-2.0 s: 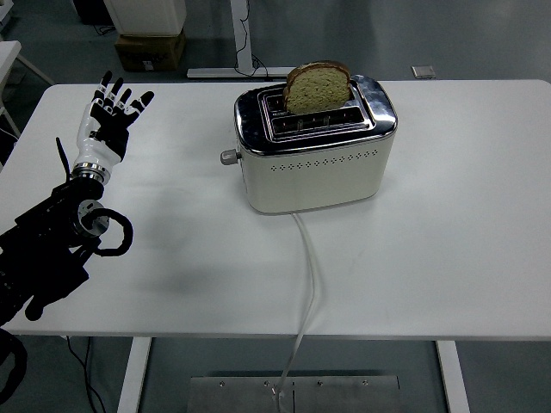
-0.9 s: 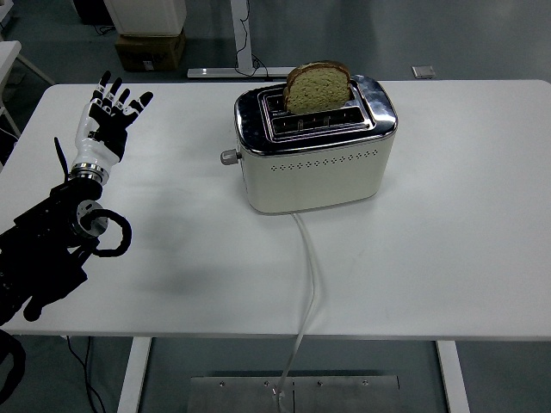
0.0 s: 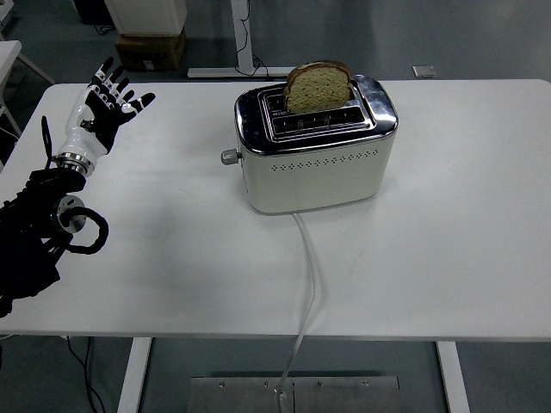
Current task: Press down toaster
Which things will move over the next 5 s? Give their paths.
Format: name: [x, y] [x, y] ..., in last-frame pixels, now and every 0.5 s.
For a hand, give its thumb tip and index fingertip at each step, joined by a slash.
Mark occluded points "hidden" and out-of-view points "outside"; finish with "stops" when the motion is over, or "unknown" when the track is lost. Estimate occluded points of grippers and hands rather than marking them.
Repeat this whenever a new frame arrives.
black and white robot hand: [153, 96]/[133, 92] [114, 116]/[91, 99] [93, 106]/[71, 77] [135, 127]/[122, 82] [136, 156]/[129, 102] [127, 183]/[128, 122] [156, 204]/[172, 137] [167, 207]/[196, 137] [167, 212]/[199, 143] [180, 222]/[217, 154] [184, 222]/[222, 154]

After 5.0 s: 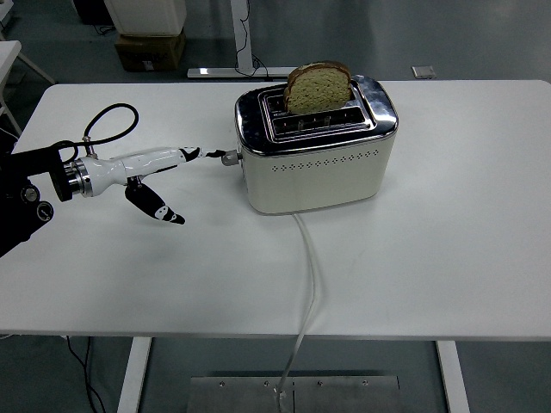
slice of bread: [318, 92] [318, 95] [318, 98] [318, 103] [318, 107] [318, 112] [318, 115] [318, 101] [319, 92] stops
silver toaster lever: [230, 158] [230, 159] [231, 162] [231, 166] [231, 168] [232, 172] [233, 176] [231, 166] [230, 158] stops
black and white robot hand: [184, 222]/[222, 154] [183, 224]/[221, 157] [187, 225]/[225, 158] [189, 230]/[227, 163] [191, 233]/[228, 166] [193, 237]/[229, 170] [194, 242]/[229, 176] [190, 249]/[223, 184] [181, 244]/[207, 179] [173, 211]/[180, 151] [165, 161]/[149, 117]

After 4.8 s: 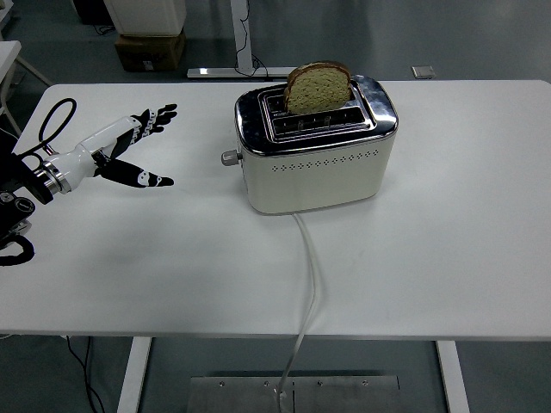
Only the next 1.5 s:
black and white robot hand: [173, 182]/[163, 129] [151, 126]/[128, 97] [137, 113]/[110, 106] [133, 99]/[112, 99]

